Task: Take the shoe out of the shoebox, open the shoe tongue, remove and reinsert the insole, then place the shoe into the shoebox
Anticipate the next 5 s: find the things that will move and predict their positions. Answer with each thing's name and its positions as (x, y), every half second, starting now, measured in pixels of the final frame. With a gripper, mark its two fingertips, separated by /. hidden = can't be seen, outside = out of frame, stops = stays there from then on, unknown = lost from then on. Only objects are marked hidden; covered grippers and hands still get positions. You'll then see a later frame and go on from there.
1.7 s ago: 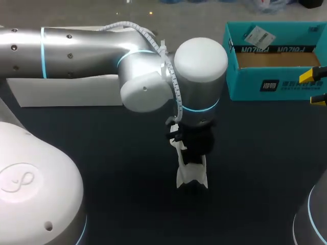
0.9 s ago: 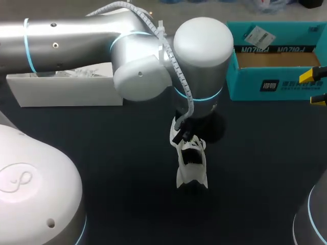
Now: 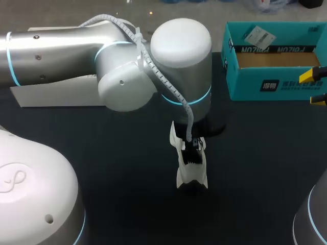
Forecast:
white sneaker with black logo: (190, 152) (190, 152) (190, 152) (190, 152) (190, 152) (190, 147) (192, 130) (195, 110) (194, 99) (177, 90) (150, 81)
robot's left gripper: (191, 147)/(191, 148) (197, 156)/(197, 163) (196, 156)/(198, 183) (190, 160)/(192, 185) (191, 167)/(193, 190) (193, 177)/(194, 186) (202, 167)/(203, 172) (208, 150)/(210, 155) (209, 140)/(211, 145) (209, 138)/(210, 143) (165, 114)/(166, 119)

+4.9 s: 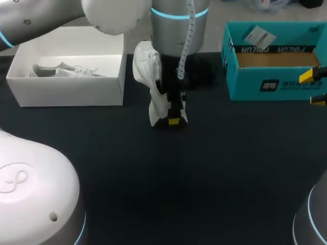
white sneaker with black logo: (160, 83) (112, 73) (67, 60) (40, 49) (37, 49) (29, 47) (14, 37) (12, 23) (16, 17) (19, 14) (21, 13)
robot's left gripper: (175, 120)/(176, 125) (119, 96)/(119, 100) (66, 78)/(66, 82) (31, 64)/(30, 67) (33, 65)/(32, 67) (24, 62)/(24, 65) (7, 53)/(6, 56) (1, 39)/outside (6, 33)/(4, 35) (11, 28)/(10, 31) (13, 28)/(12, 30)

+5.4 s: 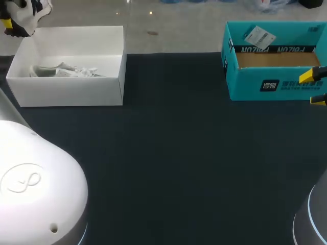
white sneaker with black logo: (26, 10) (37, 8) (42, 8) (46, 10) (49, 15) (55, 23) (62, 34) (68, 45) (73, 54) (74, 61) (75, 63)
robot's left gripper: (12, 25)/(9, 27) (10, 20)/(5, 22) (13, 18)/(8, 19) (13, 17)/(8, 18) (11, 20)/(6, 19) (15, 22)/(10, 22) (27, 35)/(22, 34) (32, 47)/(28, 46) (39, 57)/(35, 57) (41, 62)/(37, 62) (47, 56)/(33, 55)

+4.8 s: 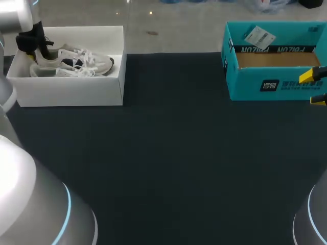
white sneaker with black logo: (70, 82) (70, 82) (70, 82) (70, 82) (70, 82) (70, 82) (70, 82) (70, 82) (70, 82) (71, 81) (70, 74)
robot's left gripper: (44, 61)/(37, 60) (52, 46)/(31, 45) (49, 33)/(26, 32) (49, 33)/(27, 32) (50, 49)/(27, 48) (47, 60)/(26, 59) (33, 63)/(24, 62) (37, 71)/(27, 70) (38, 78)/(28, 78) (39, 83)/(32, 83) (37, 78)/(33, 77)

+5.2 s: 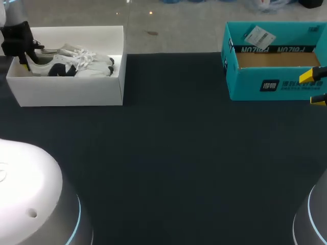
white sneaker with black logo: (69, 70) (63, 51) (60, 39) (60, 39) (64, 39) (87, 42) (109, 55) (109, 58) (113, 60) (134, 74) (156, 97)
robot's left gripper: (35, 72)/(31, 71) (27, 50)/(22, 50) (20, 37)/(15, 37) (19, 36)/(14, 36) (22, 35)/(17, 35) (40, 40)/(35, 40) (65, 56)/(59, 56) (64, 56)/(59, 56) (65, 58)/(59, 58) (84, 75)/(78, 75) (108, 103)/(102, 103)

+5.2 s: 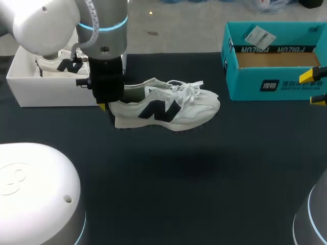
white sneaker with black logo: (163, 106) (163, 106) (166, 126) (169, 147) (171, 152) (172, 153) stops
robot's left gripper: (112, 107)/(106, 108) (111, 107)/(105, 108) (118, 130)/(113, 131) (124, 146)/(119, 147) (129, 157)/(124, 157) (140, 153)/(123, 154) (141, 129)/(115, 140) (134, 124)/(108, 137) (120, 114)/(100, 135) (114, 110)/(103, 136) (109, 118)/(108, 142)

